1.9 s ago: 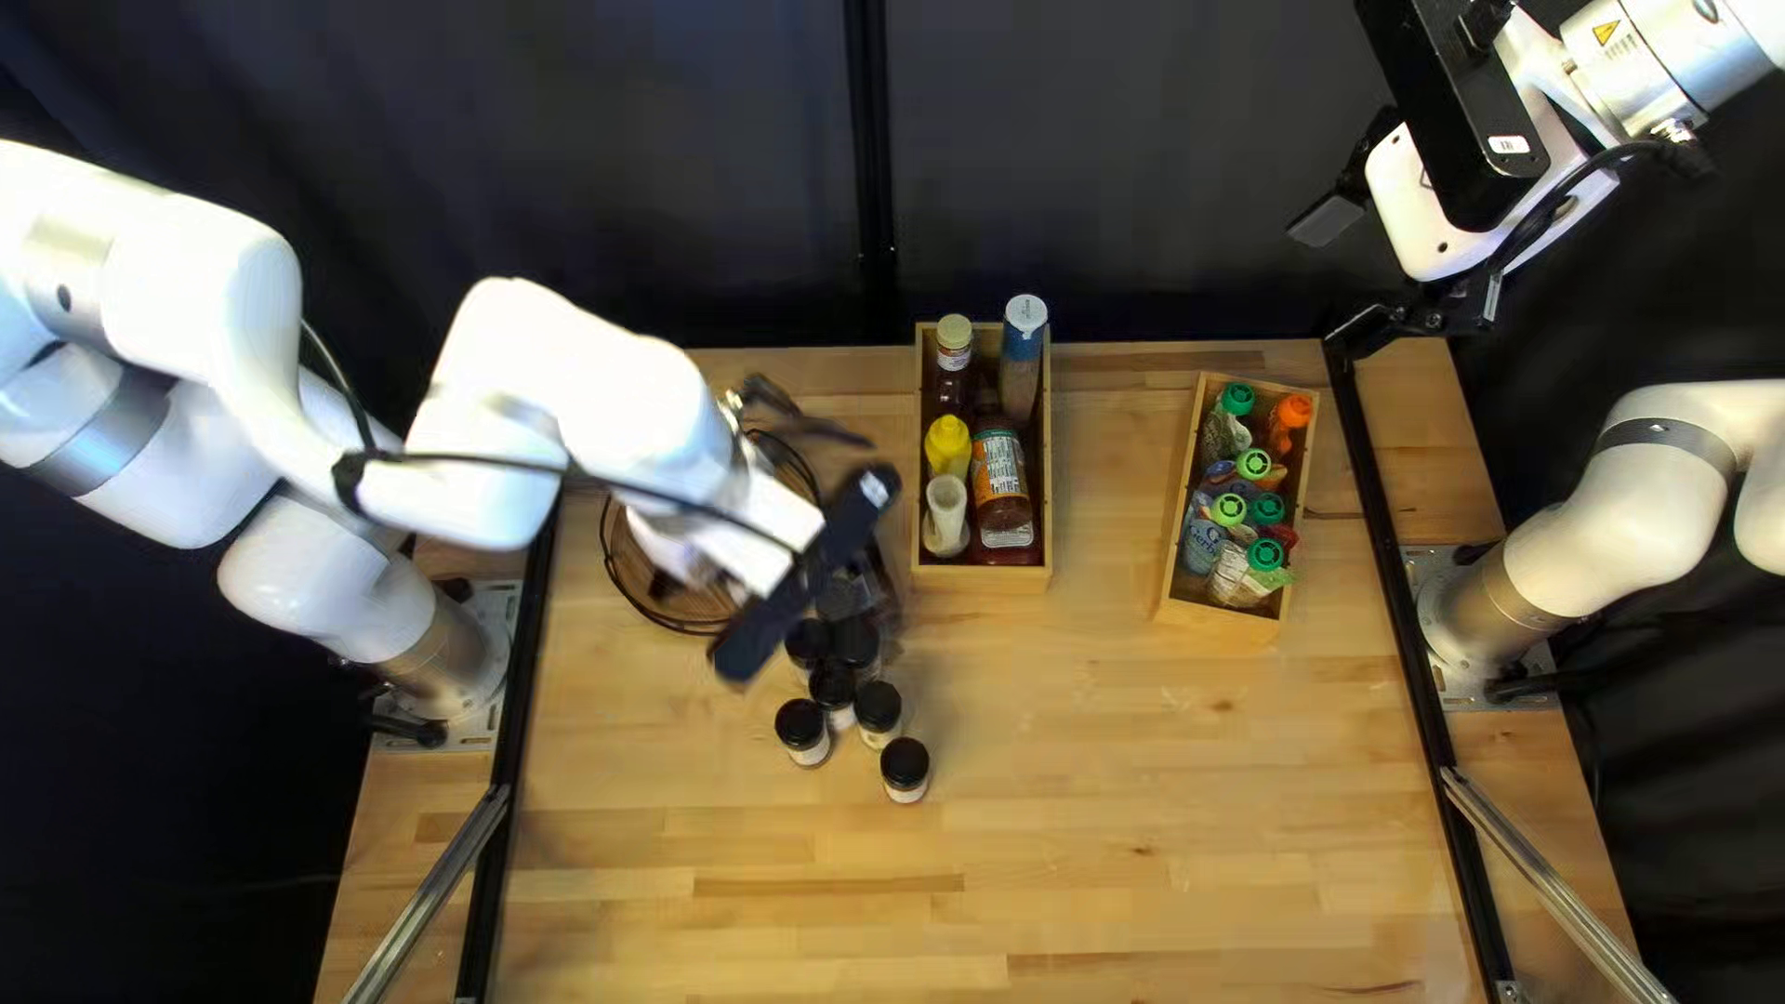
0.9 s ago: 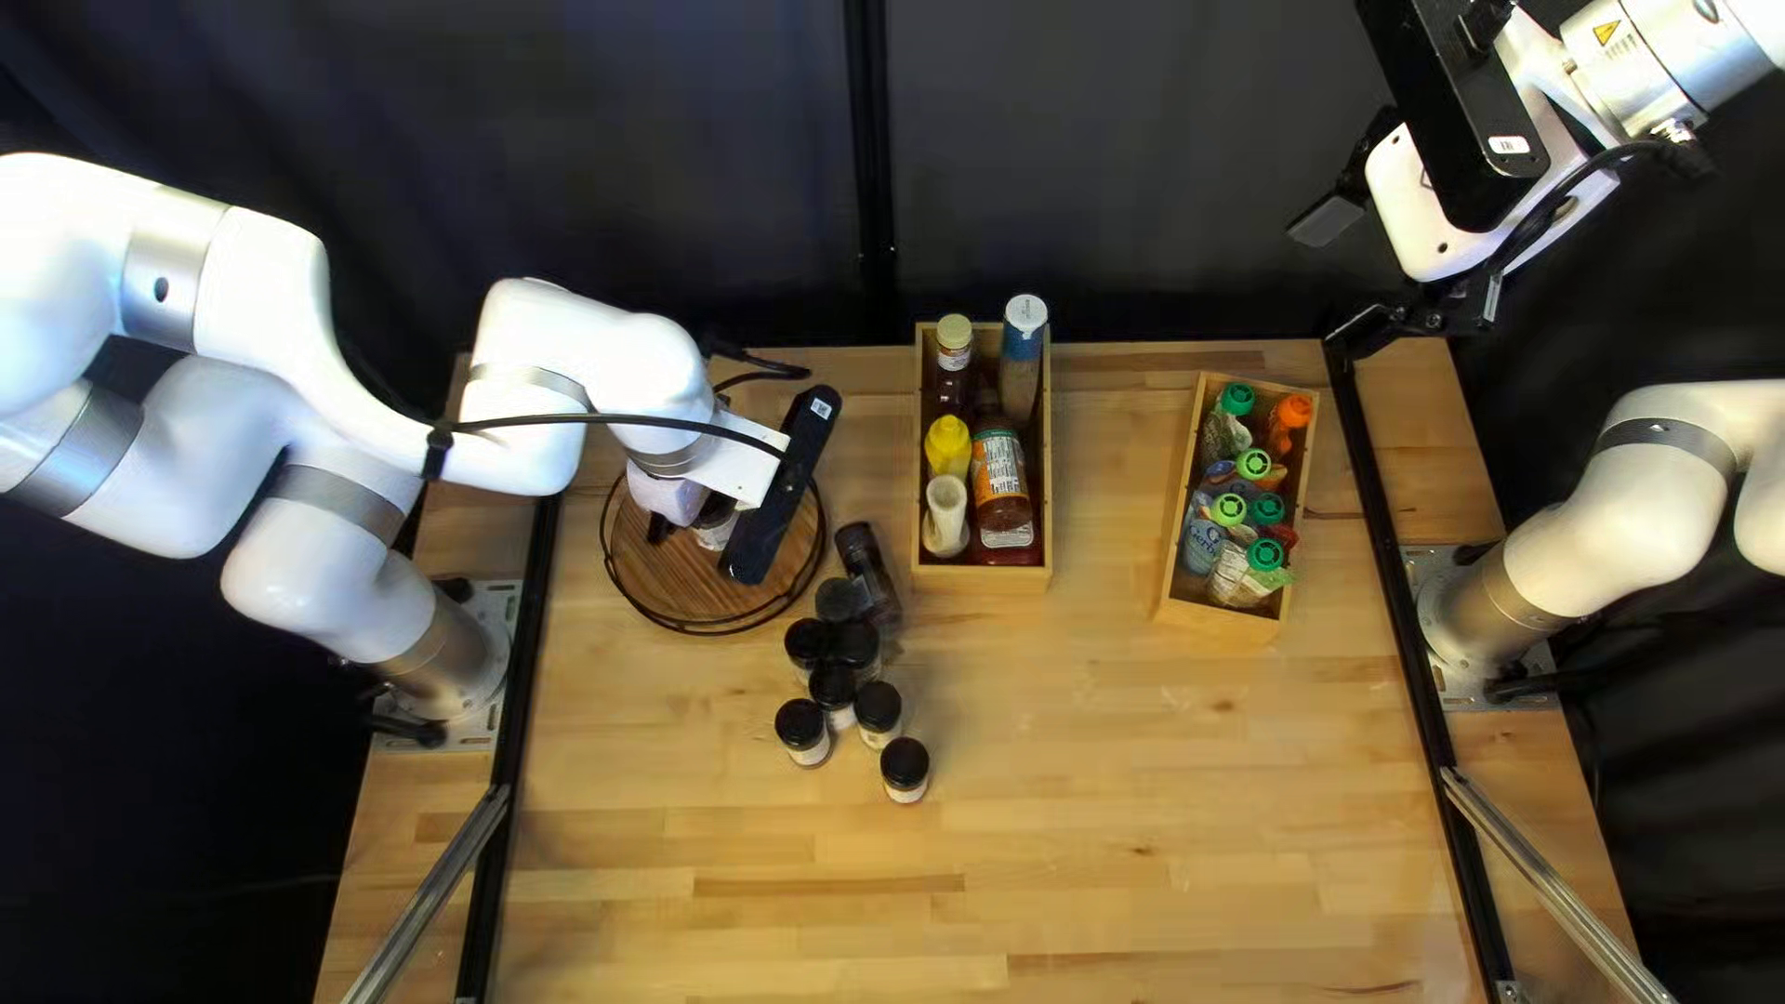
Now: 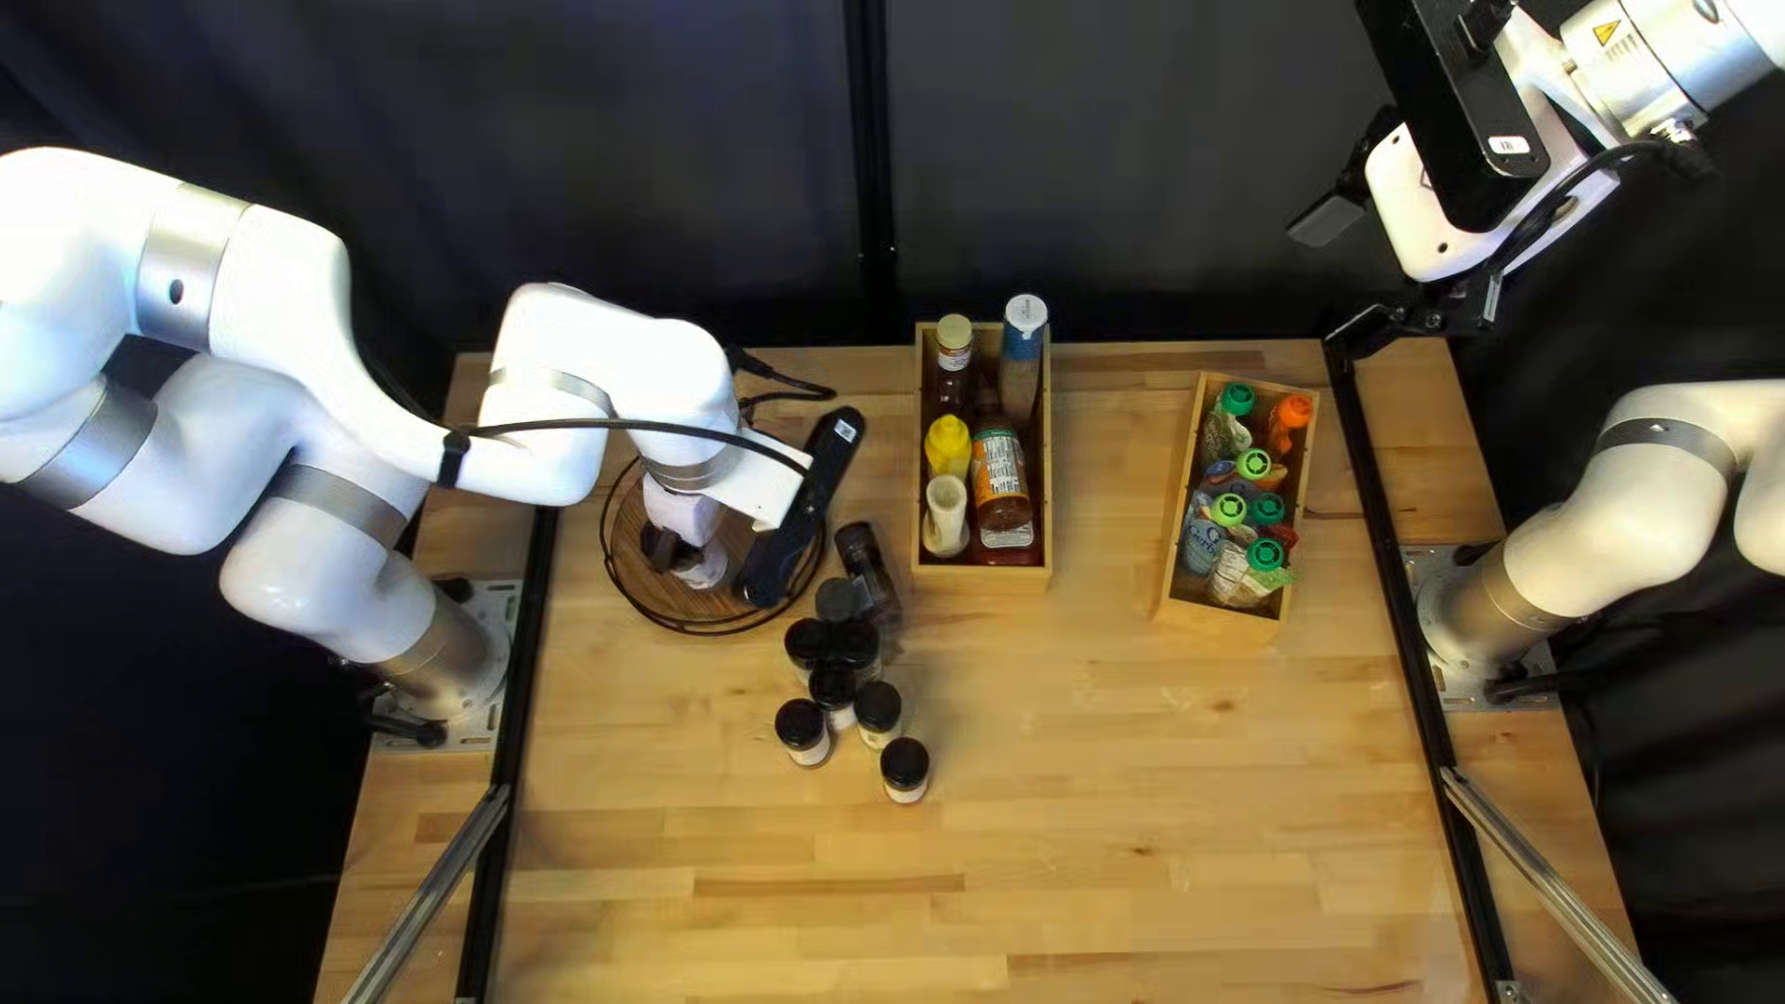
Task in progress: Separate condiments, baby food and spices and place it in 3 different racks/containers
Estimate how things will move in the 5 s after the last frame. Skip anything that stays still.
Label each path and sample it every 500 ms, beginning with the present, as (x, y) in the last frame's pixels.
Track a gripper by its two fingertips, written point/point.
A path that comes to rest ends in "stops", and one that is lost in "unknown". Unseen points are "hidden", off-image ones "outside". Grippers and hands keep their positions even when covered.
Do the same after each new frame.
small black-lidded spice jar: (906, 770) hidden hidden hidden hidden hidden hidden hidden hidden (764, 474) (765, 494)
left gripper: (661, 561)/(720, 502) (726, 641)/(797, 586) (791, 722)/(875, 669) (845, 788)/(940, 739) (862, 790)/(946, 747) (884, 782)/(931, 758) (876, 788)/(923, 765) (810, 657)/(854, 629) (772, 556)/(804, 518) (746, 490)/(768, 445) (749, 510)/(771, 463)

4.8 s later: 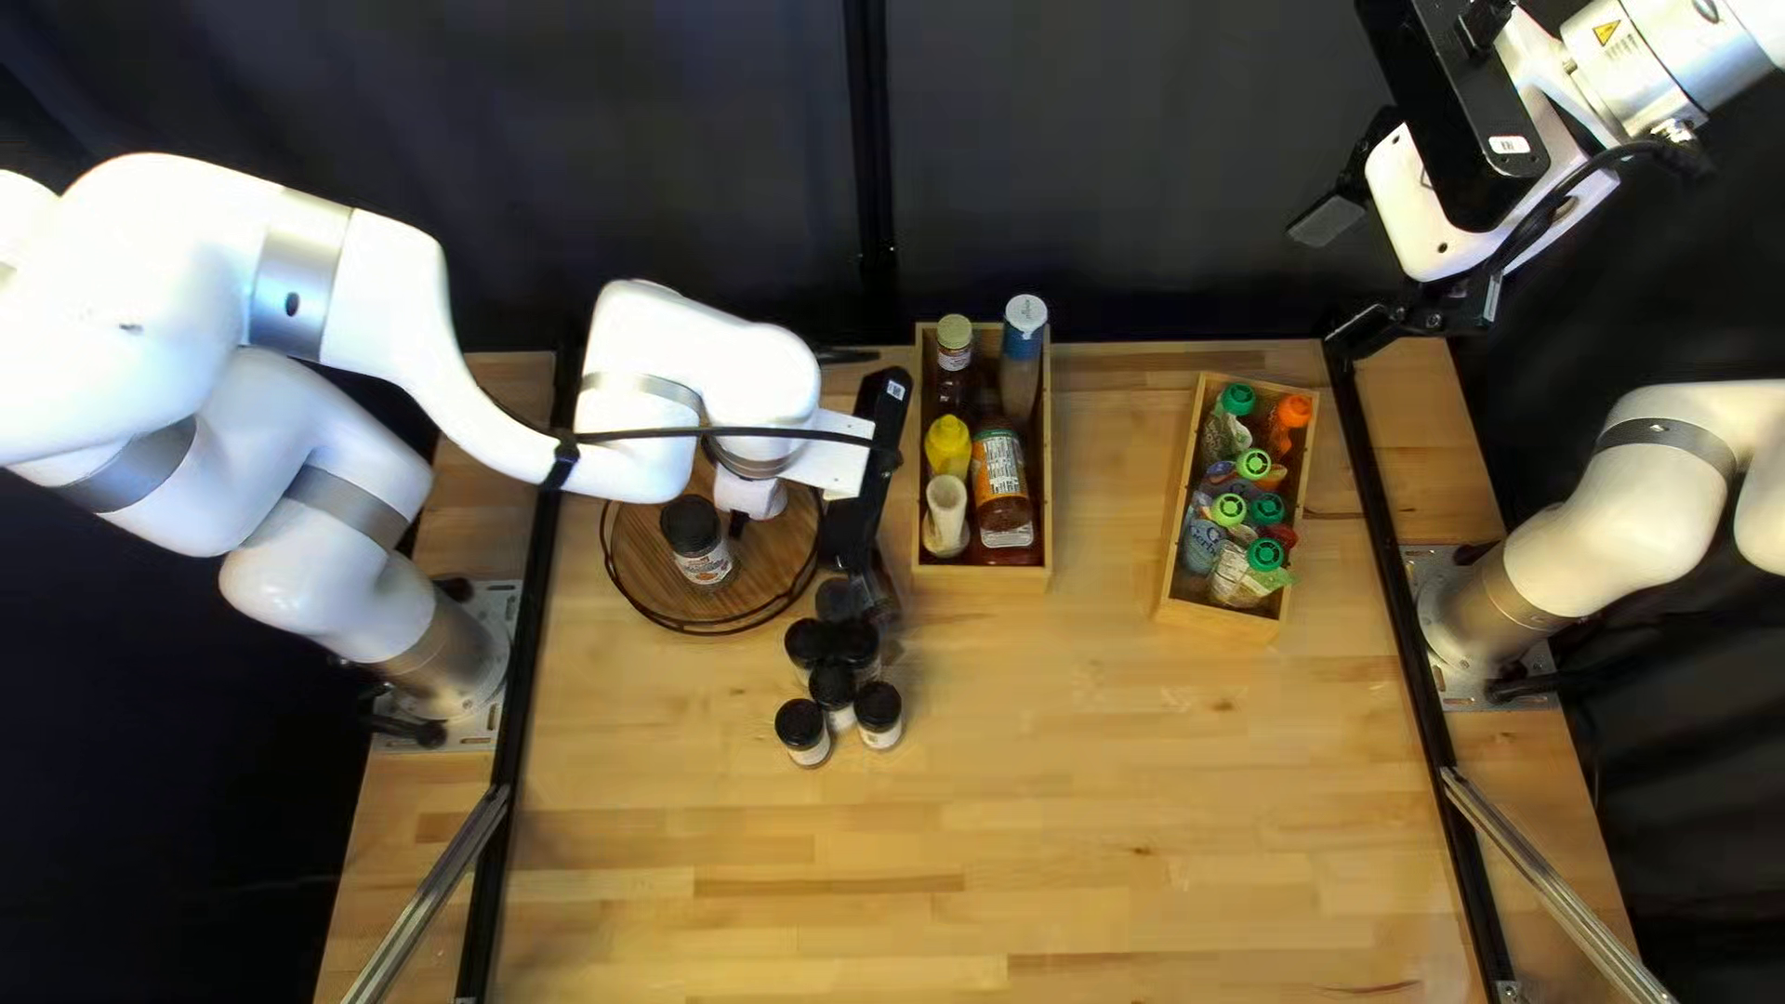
small black-lidded spice jar: (803, 731) (803, 731) (803, 731) (803, 731) (803, 731) (803, 731) hidden hidden (803, 734) (751, 689) (683, 631)
left gripper: (748, 505)/(770, 457) (750, 516)/(772, 469) (744, 531)/(767, 482) (742, 549)/(773, 478) (741, 580)/(780, 491) (761, 686)/(790, 597) (823, 786)/(778, 698) (840, 782)/(778, 704) (849, 775)/(780, 701) (789, 720)/(730, 658) (708, 650)/(662, 602)

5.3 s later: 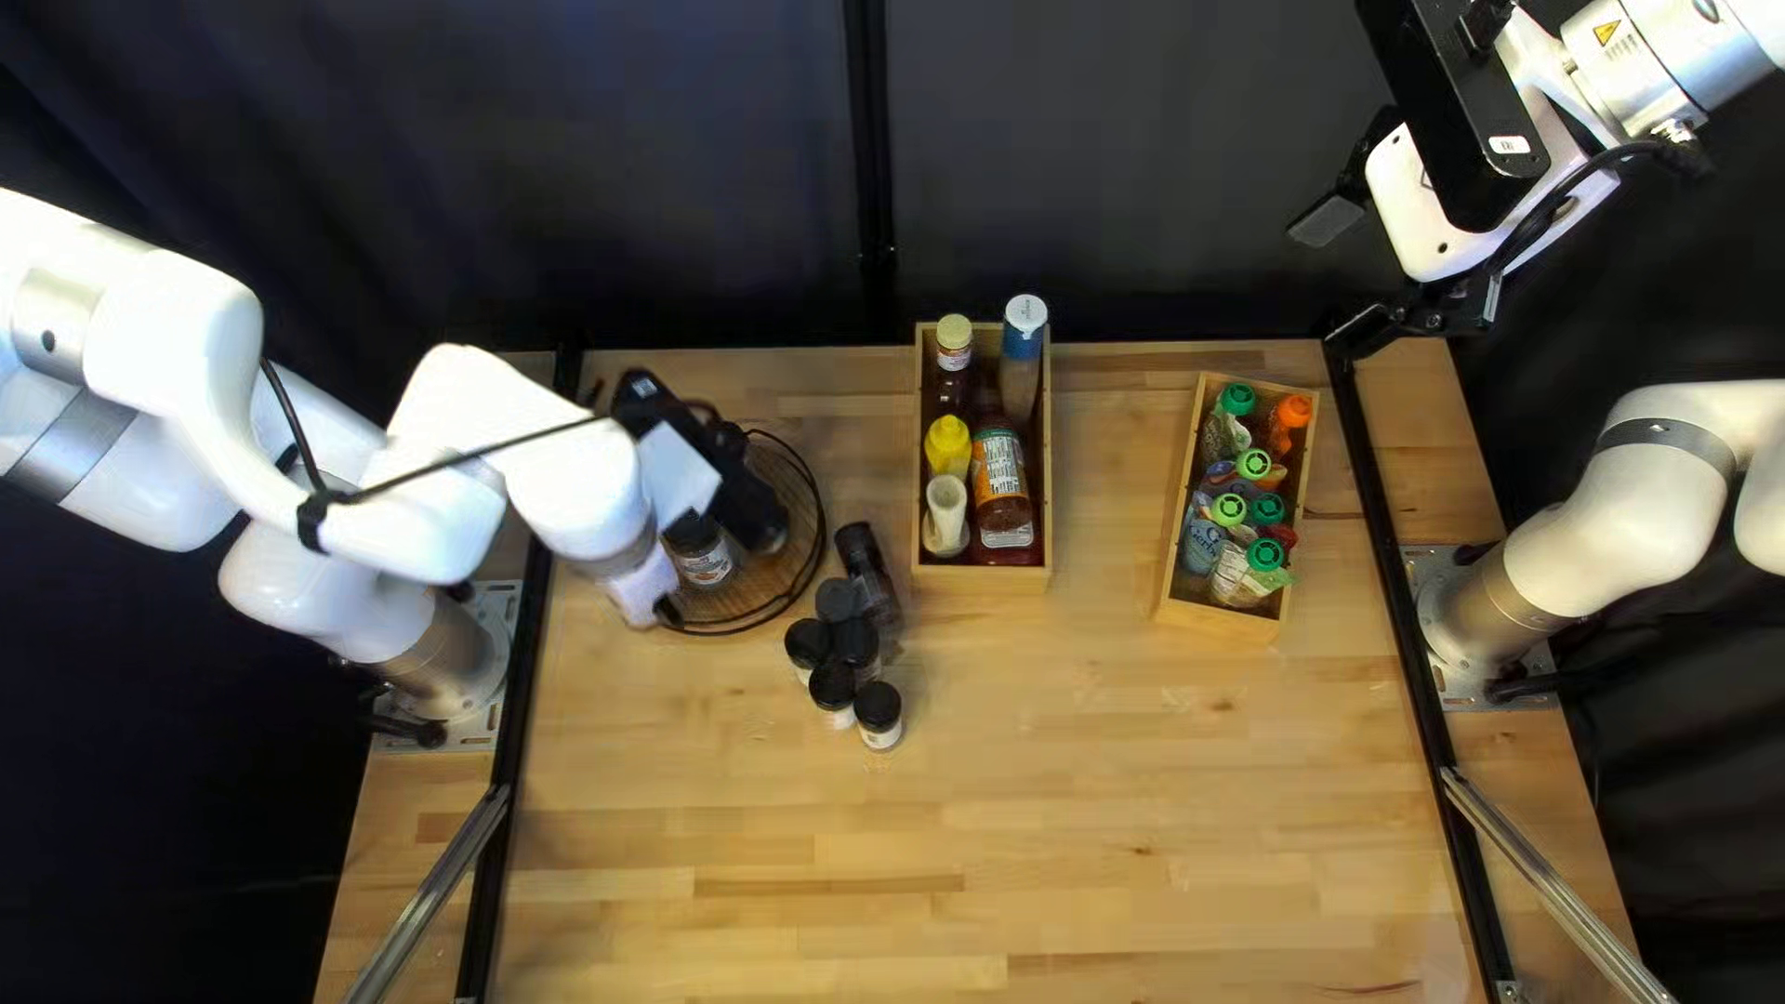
small black-lidded spice jar: (639, 594) (631, 519) (651, 495) (671, 486) stops
left gripper: (655, 605)/(619, 566) (647, 527)/(611, 491) (665, 501)/(629, 465) (688, 489)/(649, 452) (700, 496)/(661, 460) (717, 486)/(660, 436) (731, 496)/(669, 429) (736, 621)/(741, 530) (771, 729)/(828, 648) (806, 758)/(882, 688) (820, 750)/(902, 685)

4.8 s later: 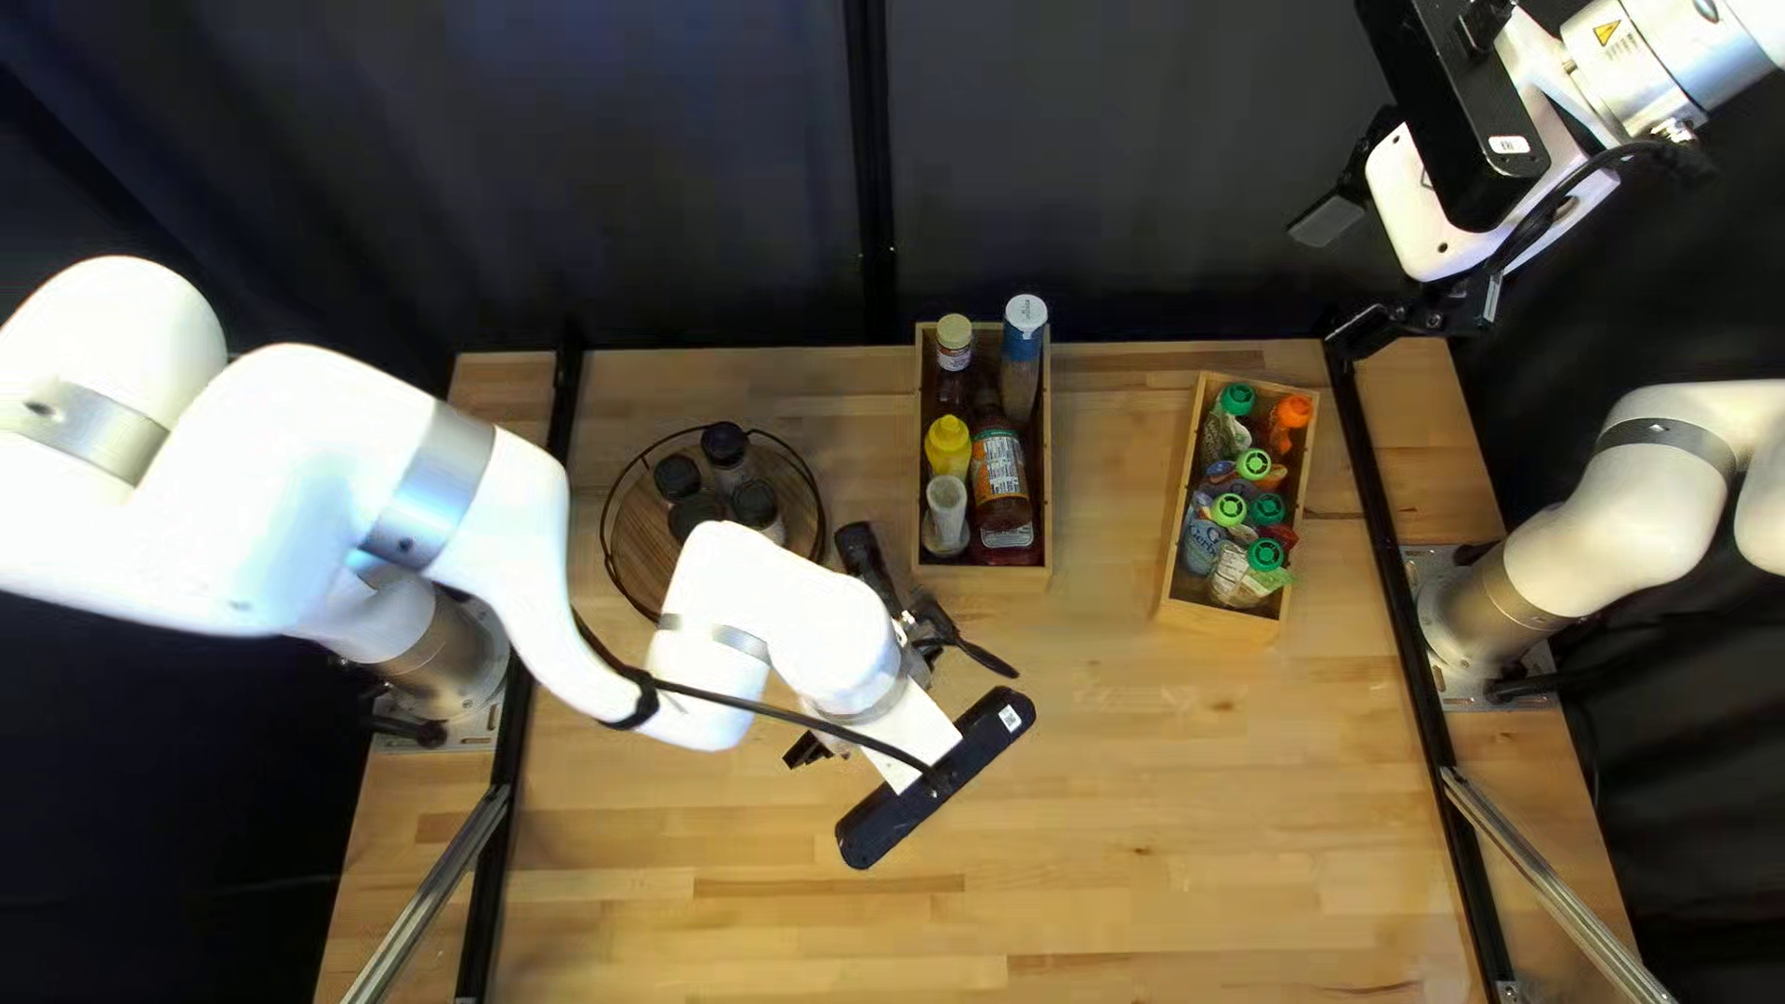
left gripper: (812, 753)/(892, 686) (833, 745)/(917, 683) (859, 756)/(904, 725) (805, 792)/(850, 763) (704, 682)/(748, 650) (685, 605)/(723, 566) (706, 592)/(741, 551) (714, 594)/(757, 540) (707, 637)/(771, 560) (731, 705)/(808, 641) (758, 741)/(849, 695)

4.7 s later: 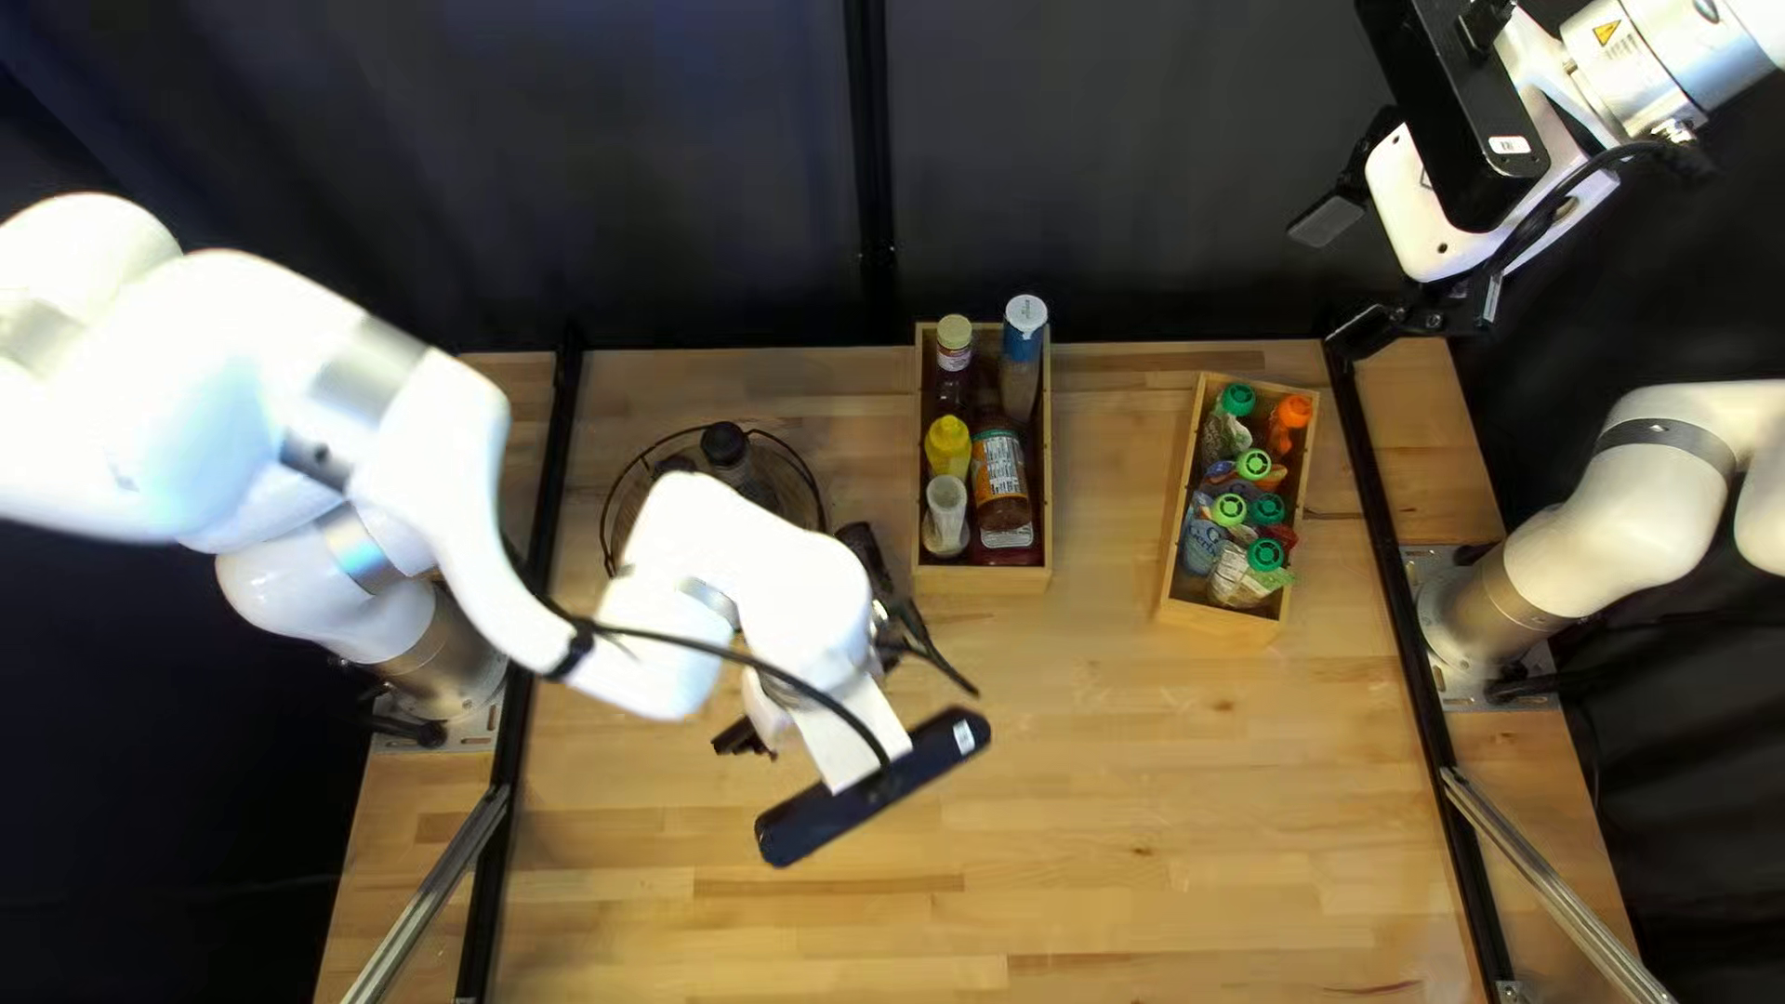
left gripper: (748, 739)/(837, 689) (766, 742)/(858, 700) (764, 722)/(856, 681) (791, 694)/(841, 672) (769, 692)/(820, 670) (715, 662)/(756, 633) (677, 624)/(698, 581) (650, 591)/(656, 538) (658, 580)/(664, 527) (663, 612)/(656, 522) (661, 631)/(660, 533)

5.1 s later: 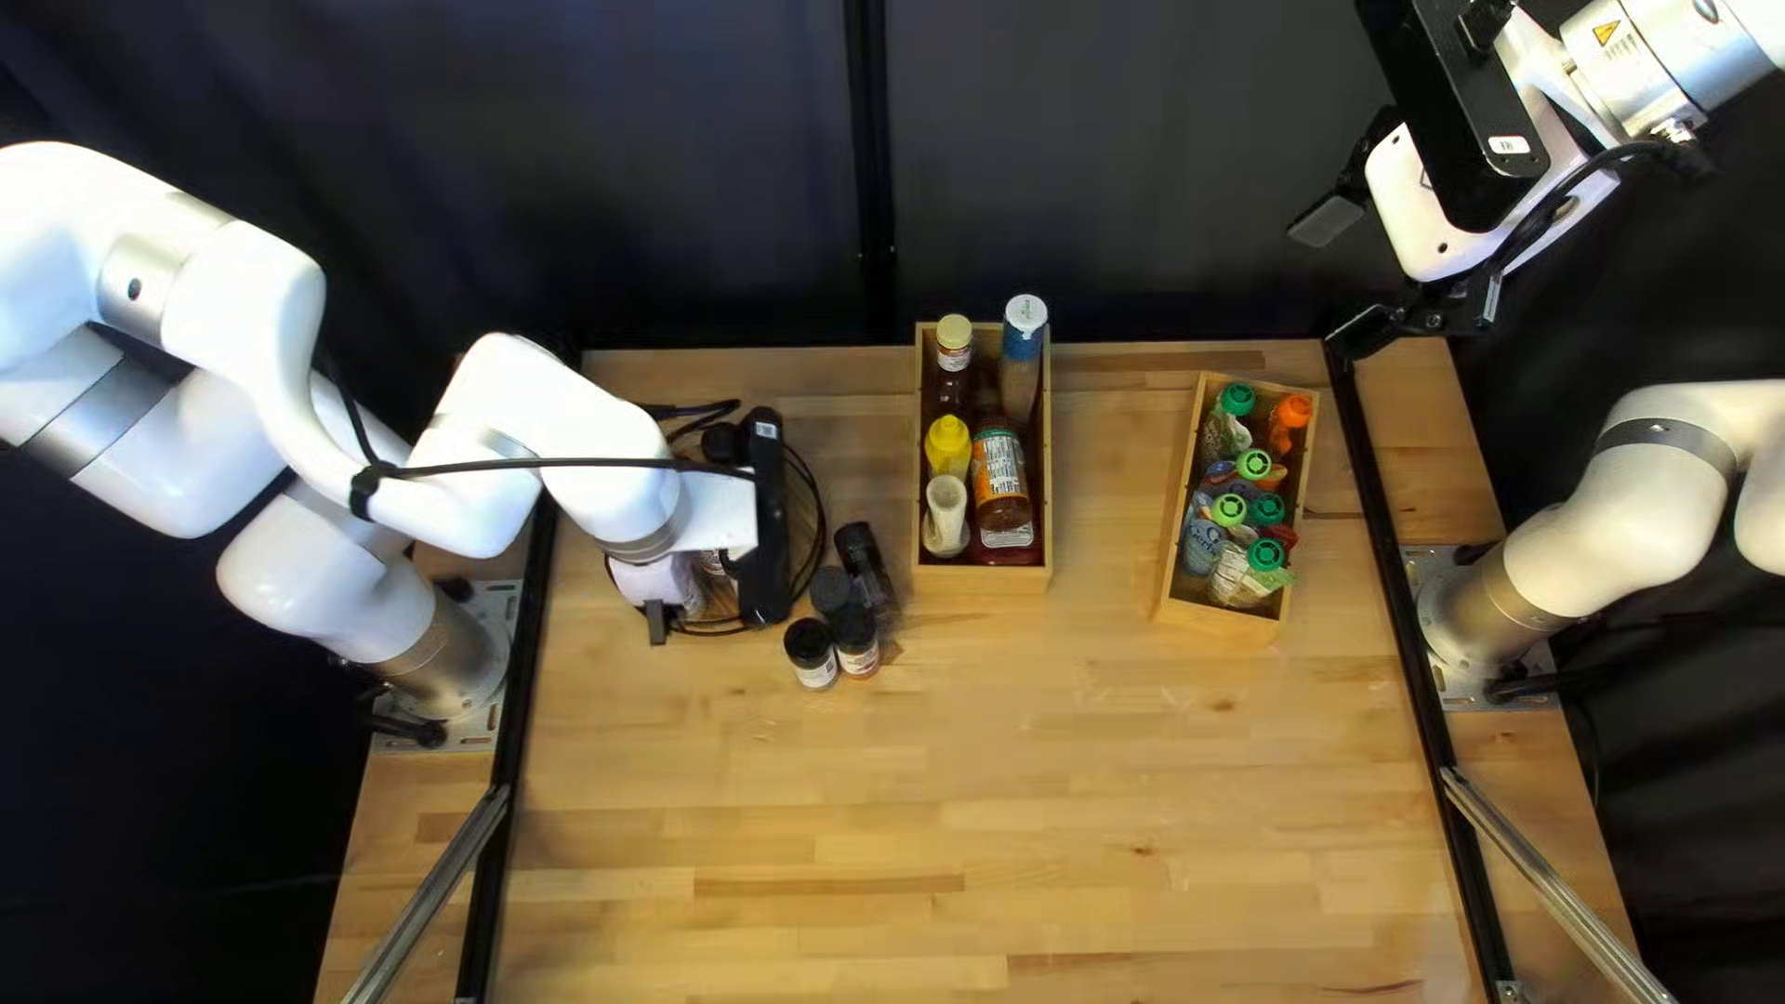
black-lidded jar of reddish spice: (856, 641) (856, 641) (856, 641) (856, 641) (856, 641) (858, 639) (865, 628) (853, 567) (825, 480) (793, 441) (773, 449)
left gripper: (661, 633)/(661, 535) (723, 687)/(760, 597) (800, 694)/(856, 614) (810, 685)/(868, 604) (814, 677)/(873, 598) (831, 657)/(871, 603) (843, 637)/(876, 593) (831, 578)/(862, 531) (807, 493)/(828, 444) (781, 455)/(794, 403) (761, 463)/(773, 410)

